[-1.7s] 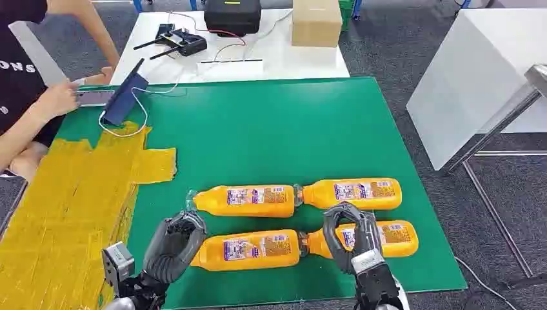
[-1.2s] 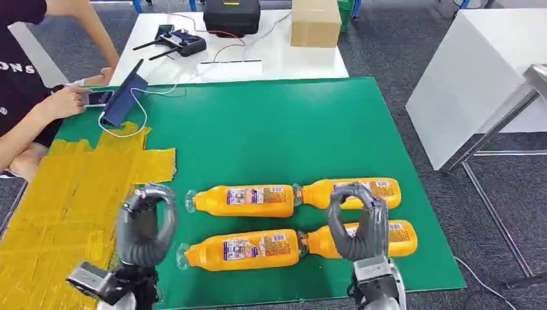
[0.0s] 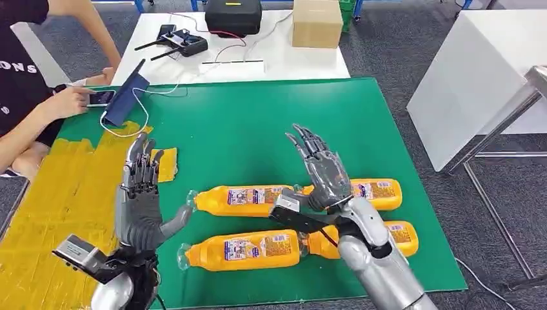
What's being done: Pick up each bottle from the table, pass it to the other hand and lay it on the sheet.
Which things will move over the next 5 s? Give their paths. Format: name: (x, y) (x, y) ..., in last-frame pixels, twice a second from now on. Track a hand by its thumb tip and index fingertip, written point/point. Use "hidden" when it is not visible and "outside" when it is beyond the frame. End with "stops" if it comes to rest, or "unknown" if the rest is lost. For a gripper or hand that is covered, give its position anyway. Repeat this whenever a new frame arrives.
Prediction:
orange detergent bottle: (244, 201) (244, 201) (244, 201) (244, 201) (244, 200) (245, 197) (243, 189) (255, 163) (278, 135) (285, 134) (266, 141)
left robot hand: (189, 207)/(143, 134) (192, 200)/(148, 128) (196, 193)/(154, 121) (199, 188)/(159, 118) (202, 186)/(164, 117) (205, 185)/(168, 118) (206, 188)/(172, 120) (209, 196)/(177, 126) (213, 202)/(182, 132) stops
right robot hand: (284, 194)/(286, 134) (270, 199)/(269, 145) (255, 204)/(251, 156) (252, 209)/(248, 167) (256, 211)/(252, 175) (257, 210)/(253, 178) (259, 207)/(255, 174) (269, 189)/(273, 152) (285, 172)/(302, 134) (288, 175)/(308, 136) (272, 182)/(290, 141)
human hand on the left: (85, 95)/(97, 91) (84, 93)/(95, 89) (83, 91)/(94, 88) (82, 90)/(91, 91) (76, 89)/(82, 94) (72, 90)/(77, 95) (72, 91)/(78, 96) (71, 89)/(77, 95) (73, 86)/(80, 91) (70, 81)/(77, 85) (65, 77)/(71, 84)

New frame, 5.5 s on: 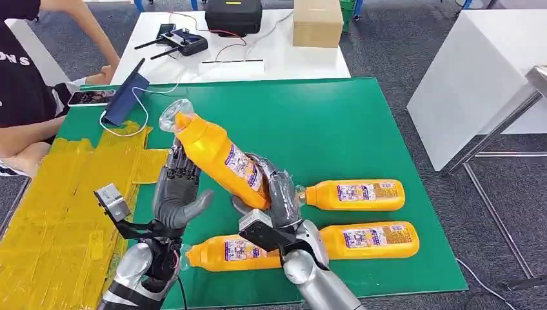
orange detergent bottle: (219, 158) (212, 164) (205, 170) (202, 175) (203, 172) (206, 169) (209, 167) (211, 169) (212, 170) (209, 165) (186, 160)
left robot hand: (210, 193)/(179, 131) (211, 188)/(180, 129) (198, 176)/(176, 118) (184, 159)/(176, 107) (187, 158)/(181, 105) (199, 168)/(187, 108) (205, 176)/(197, 111) (208, 179)/(204, 124) (210, 178)/(206, 135) (210, 171)/(203, 131) (199, 165)/(192, 128)
right robot hand: (233, 200)/(246, 154) (228, 202)/(240, 158) (224, 208)/(233, 163) (222, 213)/(229, 167) (223, 210)/(230, 166) (224, 206)/(232, 162) (225, 204)/(234, 160) (226, 206)/(235, 161) (226, 206)/(235, 162) (227, 206)/(244, 152) (233, 206)/(261, 141)
human hand on the left: outside (27, 89)/(33, 106) outside outside outside outside outside outside (3, 34)/(9, 26) outside outside

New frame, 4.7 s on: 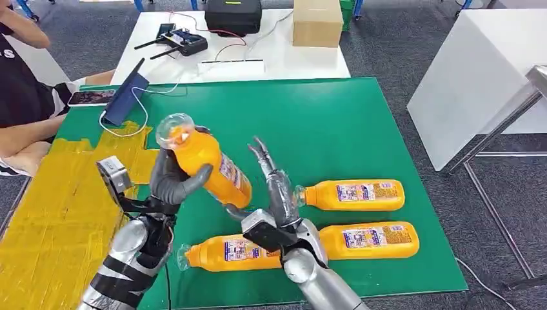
orange detergent bottle: (207, 163) (173, 159) (138, 155) (129, 167) (125, 188) (125, 193) (125, 193) (125, 193) (125, 193) (125, 193) (125, 183)
left robot hand: (209, 166)/(202, 128) (192, 165)/(186, 127) (174, 163)/(171, 126) (170, 173)/(163, 140) (166, 189)/(159, 157) (170, 189)/(158, 157) (178, 181)/(157, 155) (179, 181)/(137, 141) (180, 178)/(138, 138) (183, 179)/(142, 142) (190, 183)/(150, 143)
right robot hand: (227, 206)/(250, 146) (238, 206)/(268, 139) (249, 205)/(286, 132) (255, 206)/(296, 130) (256, 208)/(295, 132) (255, 208)/(292, 133) (255, 210)/(289, 137) (242, 250)/(240, 185) (260, 280)/(239, 226) (274, 277)/(256, 225) (281, 271)/(266, 221)
human hand on the left: outside outside outside outside outside outside outside outside (62, 104)/(68, 107) (86, 130)/(97, 138) (105, 150)/(108, 175)
human hand on the right: outside outside outside outside outside outside (60, 75)/(79, 81) (75, 73)/(92, 73) (115, 63)/(120, 67) outside outside

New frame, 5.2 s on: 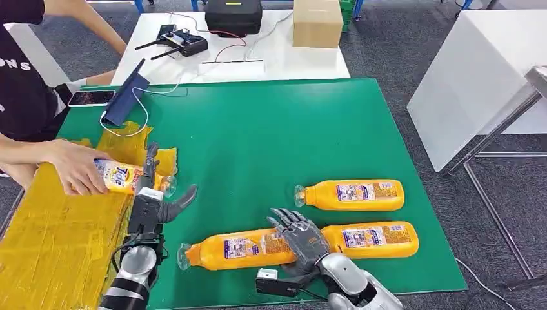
orange detergent bottle: (125, 176) (125, 146) (126, 116) (147, 108) (180, 114) (203, 113) (214, 109) stops
orange detergent bottle: (243, 249) (240, 243) (238, 238) (239, 227) (243, 214) (247, 201) (249, 189) (247, 182) (234, 183) (207, 188) (179, 192)
left robot hand: (195, 186)/(155, 143) (199, 184)/(159, 140) (203, 182)/(163, 137) (188, 179)/(142, 135) (160, 176)/(105, 135) (145, 182)/(99, 132) (156, 195)/(131, 135) (180, 206)/(166, 143) (179, 205)/(169, 142) (179, 203)/(172, 139) (179, 200)/(175, 135)
right robot hand: (282, 268)/(268, 218) (276, 263)/(264, 217) (269, 257)/(260, 215) (269, 251)/(263, 209) (273, 245)/(270, 200) (275, 237)/(279, 192) (273, 228)/(284, 184) (269, 223)/(283, 179) (260, 224)/(273, 178) (240, 226)/(250, 179) (220, 228)/(227, 180)
human hand on the left: (111, 158)/(108, 191) (114, 142)/(124, 168) (117, 125)/(140, 145) (125, 120)/(151, 135) (137, 120)/(157, 133) (129, 110)/(143, 117) (103, 94)/(112, 96) (86, 86)/(96, 91) (91, 89)/(105, 95) (93, 93)/(107, 94) (94, 96)/(109, 93)

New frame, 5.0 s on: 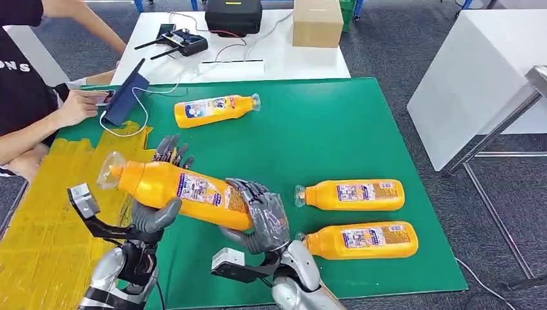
orange detergent bottle: (179, 192) (178, 191) (169, 182) (146, 159) (127, 144) (120, 164) (127, 171) (137, 175) (138, 178) (139, 182) (140, 184)
left robot hand: (179, 200)/(175, 135) (177, 196)/(172, 147) (173, 186)/(166, 146) (165, 168)/(156, 127) (158, 157)/(149, 117) (155, 172)/(148, 141) (156, 179)/(153, 149) (159, 184)/(160, 153) (169, 185)/(158, 144) (180, 185)/(155, 134) (188, 188)/(156, 130)
right robot hand: (220, 228)/(227, 180) (218, 227)/(224, 179) (227, 223)/(239, 173) (252, 215)/(279, 161) (276, 206)/(318, 149) (300, 196)/(352, 143) (303, 193)/(357, 139) (302, 191)/(355, 135) (311, 199)/(347, 143) (321, 206)/(340, 150) (336, 210)/(344, 156)
human hand on the left: (94, 96)/(109, 93) (96, 97)/(110, 94) (95, 98)/(108, 96) (90, 98)/(100, 99) (86, 97)/(94, 101) (86, 97)/(93, 100) (87, 98)/(97, 101) (90, 98)/(101, 103) (89, 98)/(100, 98) (89, 97)/(100, 94) (94, 94)/(106, 90)

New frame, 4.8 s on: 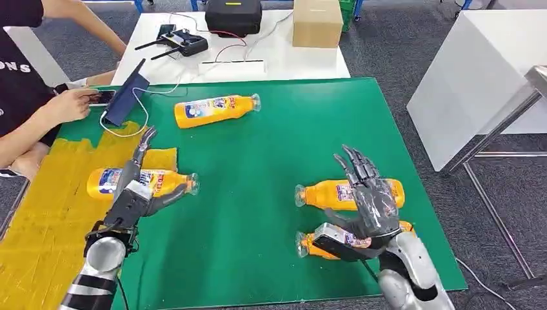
orange detergent bottle: (140, 184) (140, 184) (140, 184) (140, 184) (137, 174) (120, 123) (115, 92) (128, 91) (135, 91) stops
orange detergent bottle: (353, 195) (353, 195) (353, 195) (353, 195) (352, 194) (349, 189) (335, 172) (318, 137) (289, 130) (217, 160) (209, 165)
left robot hand: (186, 186)/(154, 128) (191, 192)/(159, 131) (195, 197)/(165, 134) (199, 202)/(170, 136) (202, 201)/(175, 135) (202, 200)/(176, 135) (207, 204)/(183, 138) (223, 213)/(207, 145) (236, 209)/(226, 141) (237, 194)/(227, 127) (232, 193)/(222, 128)
right robot hand: (327, 211)/(335, 155) (349, 208)/(357, 157) (372, 206)/(379, 159) (384, 205)/(390, 163) (362, 207)/(365, 171) (358, 204)/(362, 171) (347, 193)/(353, 158) (329, 170)/(343, 130) (296, 171)/(316, 129) (234, 206)/(246, 158) (215, 212)/(235, 171)
human hand on the left: (89, 97)/(99, 91) (101, 90)/(117, 89) (114, 84)/(135, 88) (124, 94)/(144, 103) (118, 147)/(125, 162) (96, 118)/(124, 135) (92, 97)/(129, 111) (111, 90)/(140, 99) (113, 87)/(136, 91) (104, 83)/(114, 74) (80, 85)/(90, 80)

